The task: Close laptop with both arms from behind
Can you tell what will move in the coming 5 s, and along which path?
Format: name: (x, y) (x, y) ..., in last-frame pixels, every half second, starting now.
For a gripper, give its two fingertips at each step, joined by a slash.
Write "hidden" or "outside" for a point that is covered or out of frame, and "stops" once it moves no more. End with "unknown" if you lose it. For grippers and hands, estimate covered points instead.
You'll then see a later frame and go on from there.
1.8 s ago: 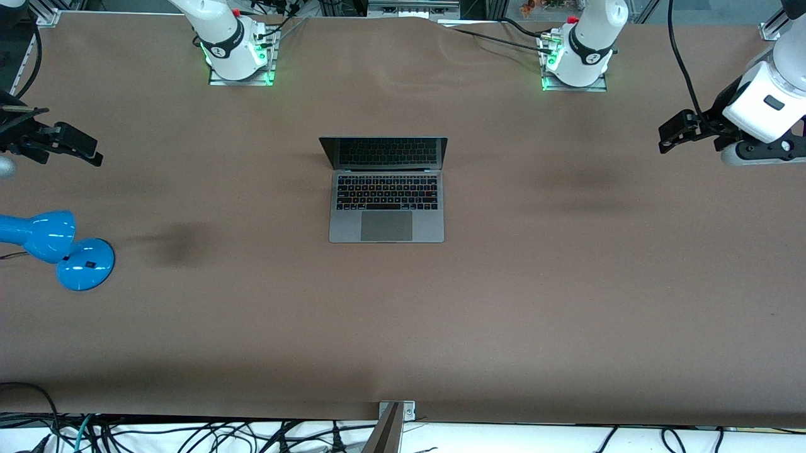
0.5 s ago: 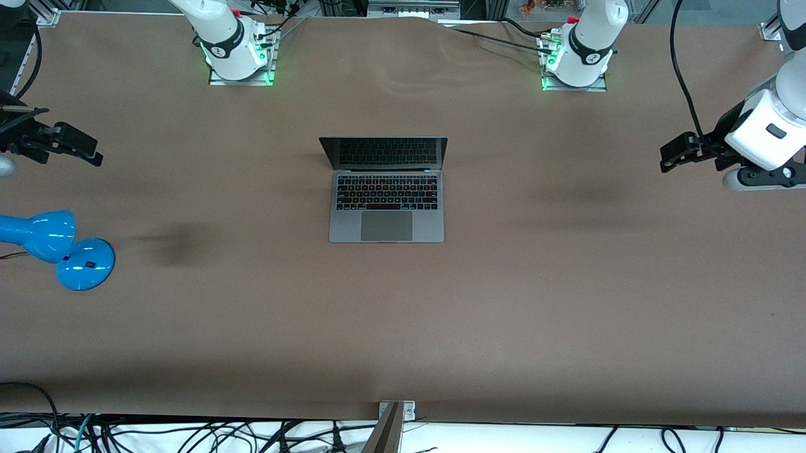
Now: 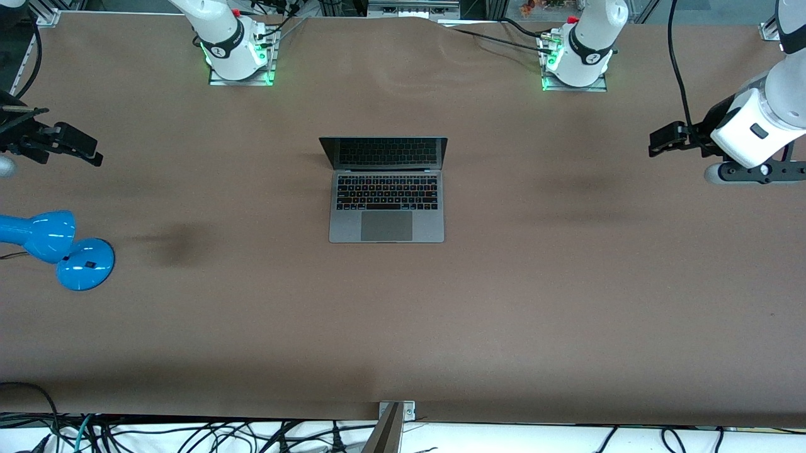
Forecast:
robot's left gripper: (652, 152)/(702, 152) (619, 141)/(665, 143) (562, 126)/(608, 127) (501, 107)/(546, 106) (469, 100)/(512, 98) (459, 98)/(500, 93) (451, 92)/(493, 86) (441, 90)/(481, 84) (430, 88)/(466, 83) (429, 96)/(436, 95) (423, 110)/(424, 110)
robot's right gripper: (49, 159)/(98, 162) (49, 159)/(98, 162) (49, 159)/(98, 162) (49, 159)/(98, 162) (49, 159)/(99, 161) (78, 151)/(126, 151) (152, 130)/(196, 122) (223, 118)/(261, 110) (298, 103)/(309, 101) (326, 112)/(327, 112) (341, 124)/(342, 124)

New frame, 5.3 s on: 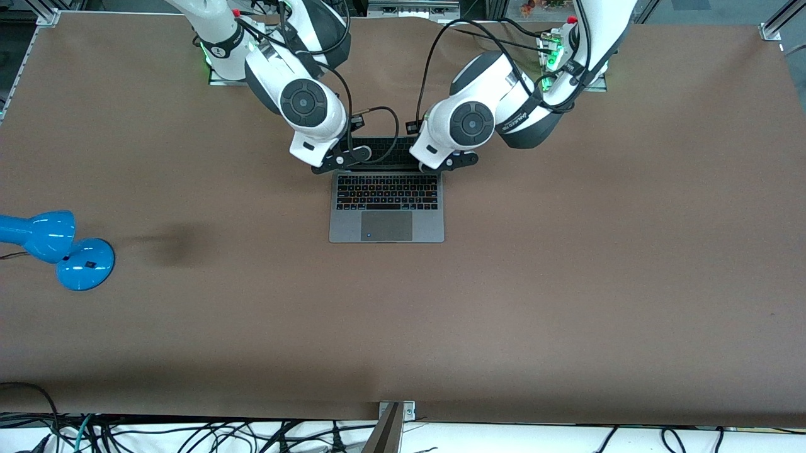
robot's left gripper: (426, 123)/(426, 123) (426, 142)/(427, 142) (429, 162)/(429, 162) (433, 179)/(434, 179) (437, 193)/(437, 192) (441, 202)/(441, 202) (437, 210)/(438, 210) (435, 220)/(444, 217) (448, 236)/(477, 221) (505, 234)/(539, 220) (571, 210)/(614, 202)
robot's right gripper: (340, 133)/(341, 133) (340, 148)/(341, 148) (337, 167)/(337, 166) (340, 185)/(340, 185) (344, 199)/(344, 199) (343, 210)/(343, 210) (344, 218)/(344, 218) (343, 226)/(347, 225) (306, 242)/(335, 237) (228, 232)/(268, 232) (171, 225)/(212, 226)

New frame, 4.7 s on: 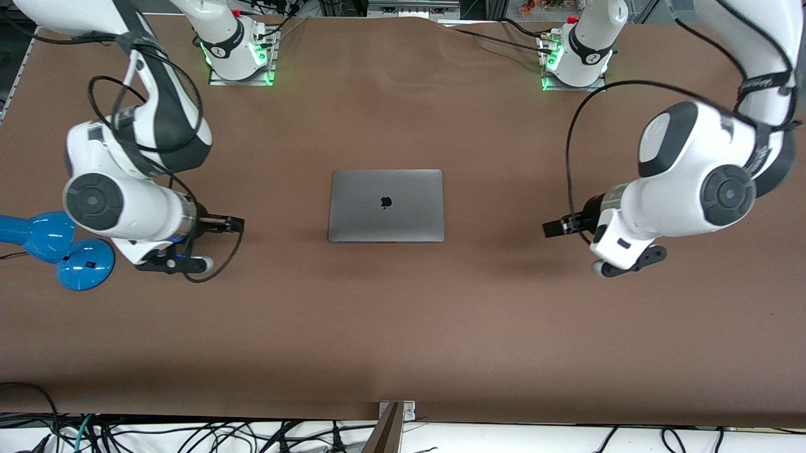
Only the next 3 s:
robot's left gripper: (545, 228)/(583, 217) (605, 198)/(651, 192) (645, 178)/(691, 176) (647, 136)/(697, 136) (641, 140)/(692, 140) (641, 152)/(691, 152) (638, 159)/(688, 159)
robot's right gripper: (195, 226)/(236, 228) (138, 222)/(183, 224) (101, 194)/(148, 200) (77, 155)/(127, 162) (66, 140)/(114, 149) (74, 140)/(122, 149) (75, 141)/(123, 149)

